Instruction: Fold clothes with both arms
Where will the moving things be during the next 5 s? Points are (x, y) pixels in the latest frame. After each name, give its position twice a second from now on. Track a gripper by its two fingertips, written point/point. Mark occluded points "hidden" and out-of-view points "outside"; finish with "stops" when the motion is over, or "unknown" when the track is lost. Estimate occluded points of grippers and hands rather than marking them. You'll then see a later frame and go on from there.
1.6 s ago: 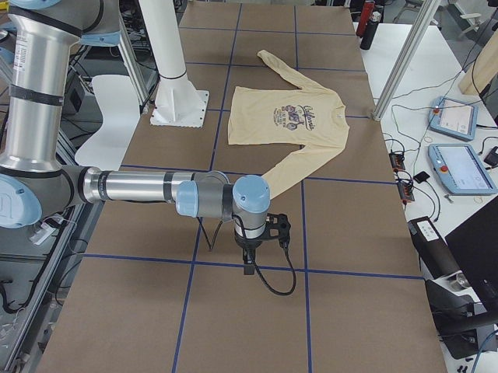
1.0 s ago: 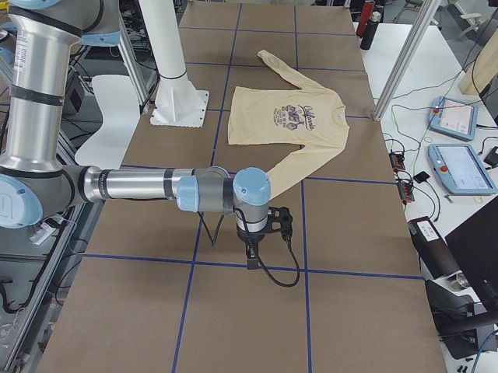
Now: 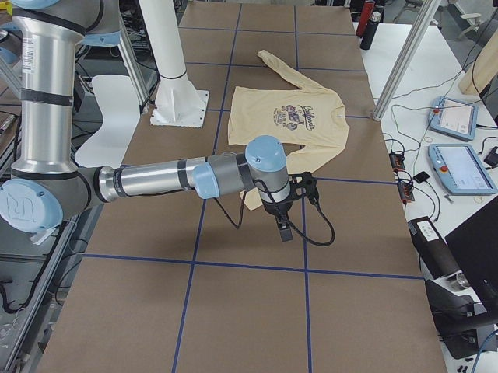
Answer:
robot's right gripper: (280, 212)/(287, 237) (281, 200)/(288, 224) (269, 191)/(271, 213) (257, 190)/(257, 210) (255, 195)/(255, 211) (256, 203)/(256, 214) (256, 204)/(256, 212) (254, 205)/(254, 213) (252, 205)/(253, 212) (252, 208)/(252, 209) (252, 197)/(252, 197)

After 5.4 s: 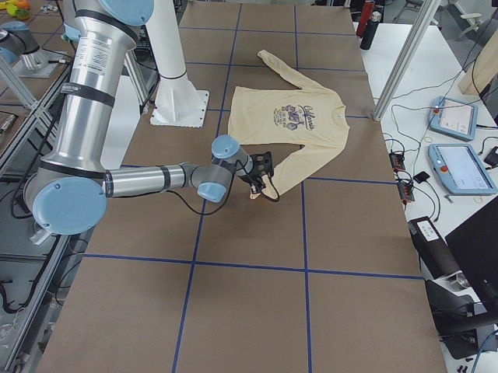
pale yellow long-sleeved shirt: (292, 123) (292, 121) (291, 118) (291, 115) stops
robot's left gripper: outside outside outside outside outside outside outside outside outside (305, 2)/(297, 8) (296, 22)/(290, 28)
robot's right gripper: (264, 186)/(264, 187) (298, 153)/(298, 153) (321, 111)/(321, 111) (331, 81)/(331, 81) (321, 69)/(321, 70) (313, 69)/(313, 69) (314, 66)/(314, 68) (314, 56)/(314, 65) (316, 52)/(316, 64) (313, 80)/(315, 94) (294, 116)/(300, 132)

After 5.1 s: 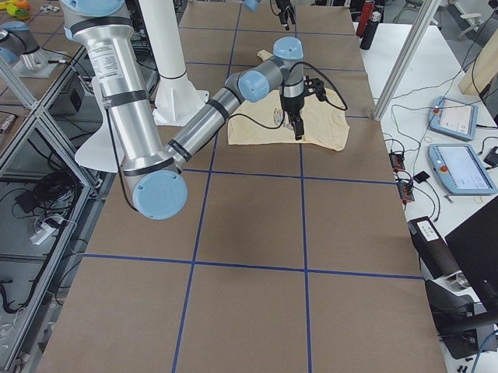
robot's left gripper: (295, 24)/(289, 30) (284, 33)/(278, 40) (276, 39)/(273, 44) (270, 47)/(269, 51) (269, 48)/(268, 51) (268, 49)/(267, 51) (267, 50)/(266, 53) (267, 51)/(266, 53) (266, 51)/(266, 51) (269, 43)/(269, 43) (290, 36)/(290, 36)
robot's right gripper: (292, 123)/(298, 140) (280, 169)/(290, 189) (278, 176)/(288, 198) stops

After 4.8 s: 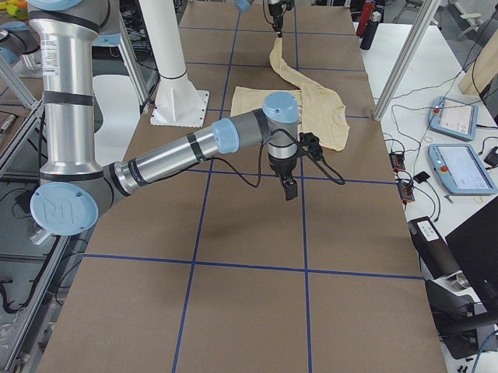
robot's left gripper: (282, 37)/(282, 37) (299, 33)/(299, 33) (318, 37)/(318, 37) (341, 46)/(341, 46) (332, 78)/(332, 78) (324, 103)/(324, 103) (325, 111)/(326, 112) (323, 104)/(329, 111) (309, 82)/(310, 91) (289, 52)/(285, 60) (277, 43)/(273, 51)
robot's right gripper: (279, 177)/(289, 198) (279, 177)/(289, 199) (279, 178)/(289, 199) (279, 178)/(288, 200) (278, 179)/(288, 200) (278, 179)/(287, 201) (278, 179)/(287, 201) (278, 179)/(288, 200) (281, 171)/(288, 193) (282, 149)/(285, 171) (263, 130)/(262, 149)

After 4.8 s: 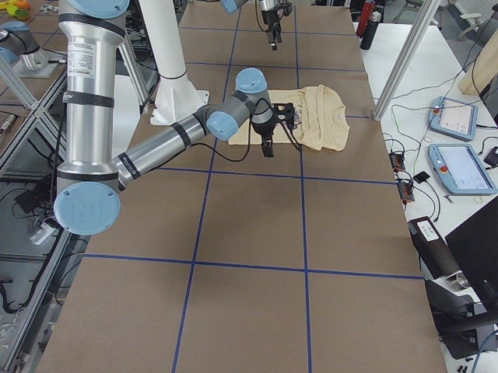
robot's left gripper: (281, 43)/(276, 51) (269, 49)/(265, 56) (253, 65)/(251, 72) (248, 79)/(247, 84) (241, 85)/(240, 89) stops
robot's right gripper: (271, 136)/(272, 157) (249, 128)/(246, 146) (239, 130)/(236, 146) (239, 130)/(236, 146) (239, 130)/(236, 146) (239, 130)/(236, 146) (239, 130)/(236, 147) (240, 133)/(237, 149) (240, 133)/(236, 148) (237, 136)/(234, 148) (233, 134)/(231, 143)

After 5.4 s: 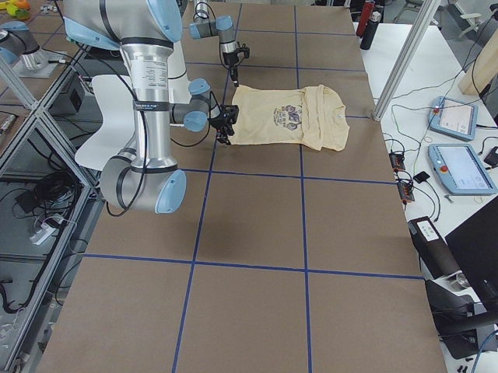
pale yellow long-sleeved shirt: (289, 117) (289, 117) (289, 117) (289, 117) (289, 117) (280, 115) (270, 112) (259, 109) (245, 109) (252, 112) (259, 115)
robot's left gripper: (238, 87)/(238, 87) (238, 87)/(238, 87) (238, 87)/(238, 87) (238, 87)/(238, 87) (238, 86)/(238, 86) (238, 86)/(238, 86) (233, 75)/(233, 75) (213, 57)/(213, 57) (200, 51)/(200, 51) (228, 64)/(228, 64) (254, 61)/(254, 61)
robot's right gripper: (232, 135)/(230, 144) (229, 138)/(227, 146) (229, 138)/(228, 145) (231, 138)/(230, 145) (232, 140)/(231, 145) (233, 139)/(233, 140) (229, 126)/(229, 126) (197, 105)/(197, 105) (191, 95)/(191, 95) (221, 107)/(221, 107) (248, 107)/(248, 107)

